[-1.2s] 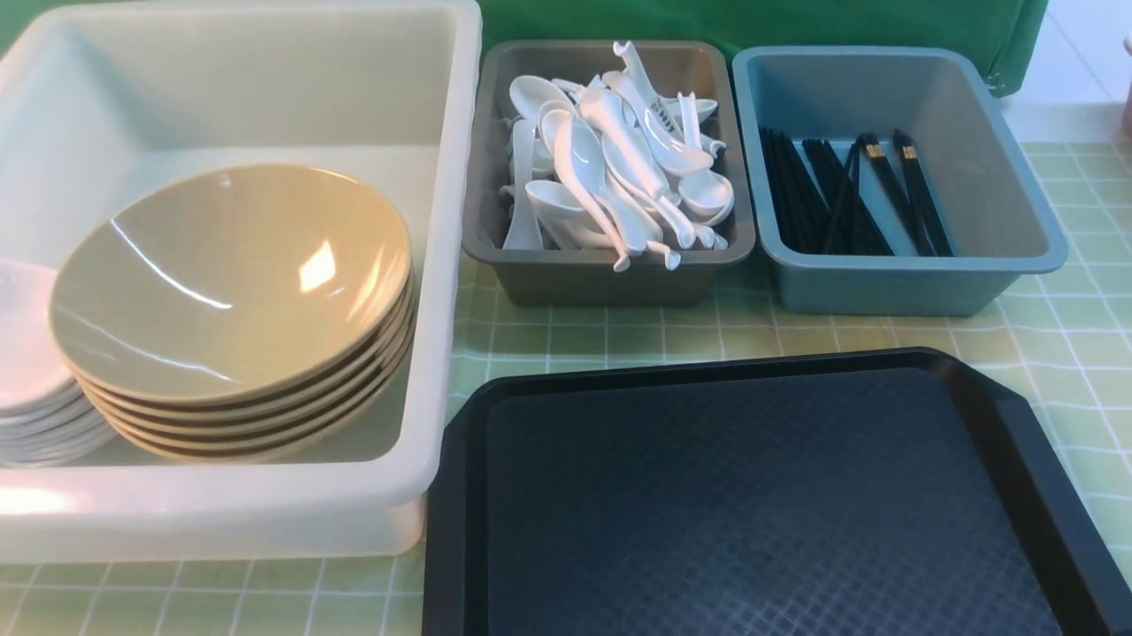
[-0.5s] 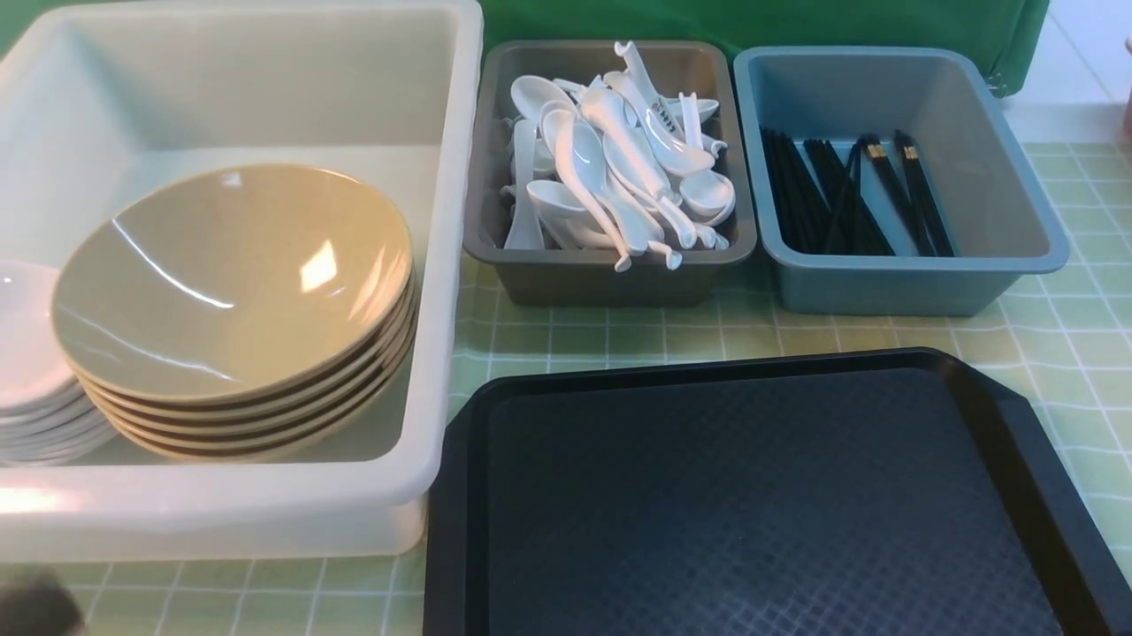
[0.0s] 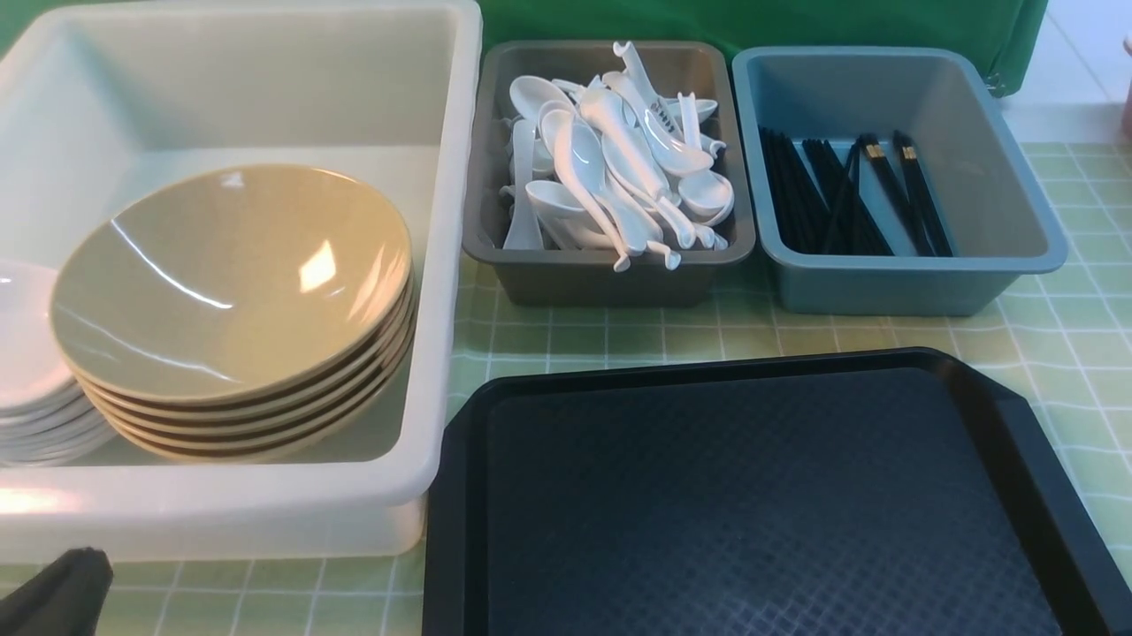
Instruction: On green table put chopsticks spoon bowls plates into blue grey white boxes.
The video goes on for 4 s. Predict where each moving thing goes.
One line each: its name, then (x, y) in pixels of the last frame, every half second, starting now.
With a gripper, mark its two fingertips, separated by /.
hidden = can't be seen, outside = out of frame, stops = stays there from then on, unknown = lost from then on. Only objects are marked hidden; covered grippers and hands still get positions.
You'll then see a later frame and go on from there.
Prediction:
robot's left gripper: (88, 562)/(89, 562) (79, 568)/(79, 568) (79, 568)/(79, 568) (79, 568)/(79, 568) (78, 567)/(79, 567) (78, 567)/(79, 567) (78, 567)/(79, 567) (56, 567)/(57, 567) (56, 567)/(57, 567)

